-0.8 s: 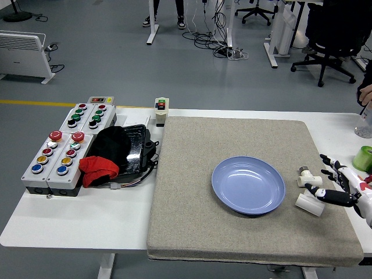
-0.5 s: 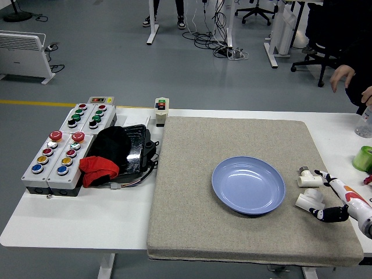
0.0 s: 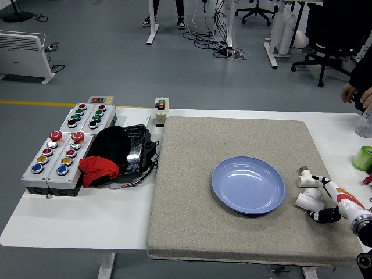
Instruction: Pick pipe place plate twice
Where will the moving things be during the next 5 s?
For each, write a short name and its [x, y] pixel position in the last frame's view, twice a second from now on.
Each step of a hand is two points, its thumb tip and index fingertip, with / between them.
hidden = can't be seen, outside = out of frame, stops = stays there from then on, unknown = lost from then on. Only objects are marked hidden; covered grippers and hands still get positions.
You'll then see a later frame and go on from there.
large white pipe tee: [310, 201] [308, 188] [279, 184] [258, 189] [256, 192] stops
small white pipe tee with metal end: [309, 178] [309, 178] [309, 178] [309, 178] [309, 178] [309, 178] [309, 178] [307, 171] [266, 158] [233, 169] [228, 180]
clear plastic bottle: [367, 120] [367, 120] [367, 120] [367, 120] [367, 120] [367, 120] [367, 120] [367, 120] [368, 119] [367, 116] [365, 111]
robot hand: [308, 212]/[313, 177] [304, 200]/[304, 171] [277, 196]/[273, 169] [259, 194]/[260, 159] [274, 188]/[279, 151] [295, 184]/[301, 151] [298, 188]/[301, 162] [297, 182]/[299, 158] [258, 171]/[256, 145] [231, 176]/[224, 146] [246, 153]/[249, 118]
human hand on the left: [353, 100]/[349, 103] outside outside [371, 60]/[369, 60] [368, 76]/[364, 76] [360, 98]/[356, 98] outside [370, 87]/[363, 87] outside [370, 99]/[362, 101] [370, 98]/[362, 99]
human hand on the right: [365, 106]/[362, 101] [368, 99]/[364, 96] [369, 99]/[366, 95] [371, 100]/[368, 95] outside outside [368, 104]/[367, 99] outside [371, 91]/[368, 86] [365, 75]/[362, 80] [363, 64]/[359, 76]

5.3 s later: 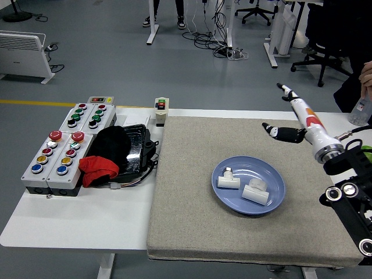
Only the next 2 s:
clear plastic bottle: [363, 108] [363, 108] [364, 108] [365, 112] [366, 117]
human hand on the left: [370, 97]/[363, 98] [370, 96]/[365, 97] [368, 109]/[360, 110] [370, 108]/[362, 114] [305, 118]/[293, 121]
human hand on the right: [365, 64]/[360, 77] [364, 65]/[358, 79] outside outside [367, 87]/[371, 95]

